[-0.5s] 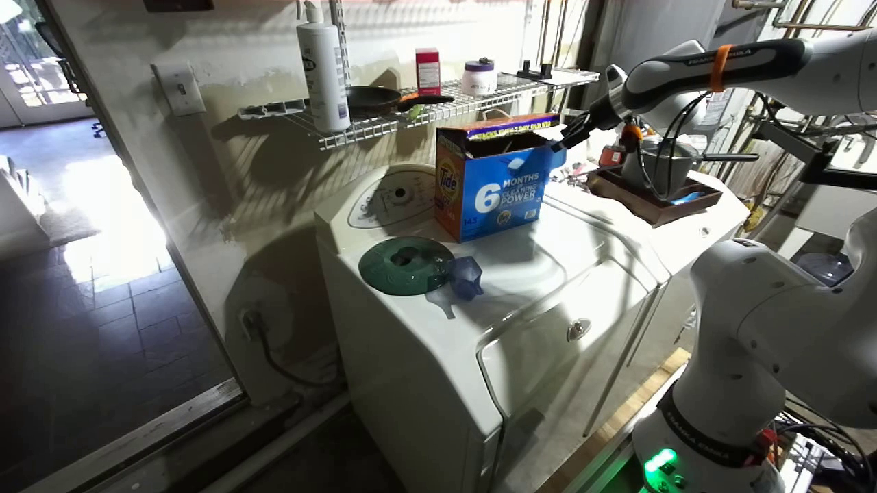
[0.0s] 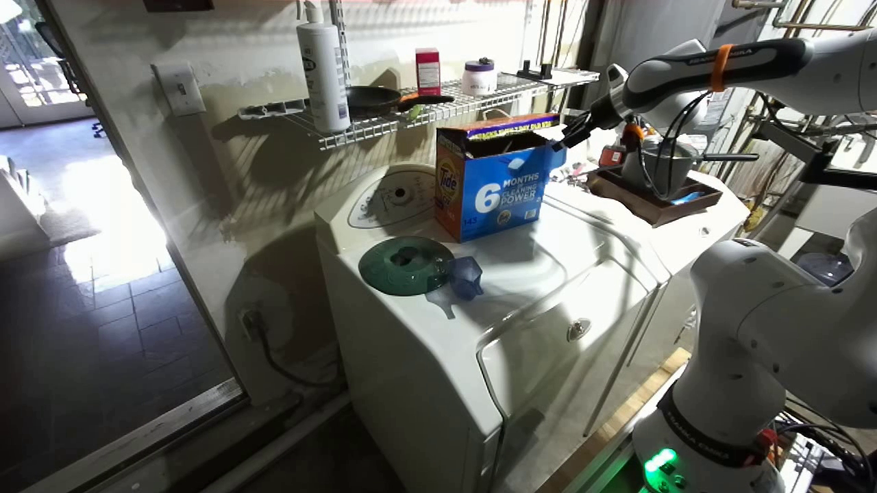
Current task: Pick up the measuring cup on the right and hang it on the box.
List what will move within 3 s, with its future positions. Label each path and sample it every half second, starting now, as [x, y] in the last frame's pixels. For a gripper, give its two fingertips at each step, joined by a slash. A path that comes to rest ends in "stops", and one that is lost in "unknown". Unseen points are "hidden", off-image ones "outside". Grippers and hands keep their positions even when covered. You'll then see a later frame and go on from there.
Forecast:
gripper: [563, 134]/[554, 149] [566, 134]/[557, 148] [571, 134]/[562, 149] [586, 134]/[577, 151] [607, 129]/[596, 148] [625, 126]/[612, 147] [628, 126]/[614, 147]

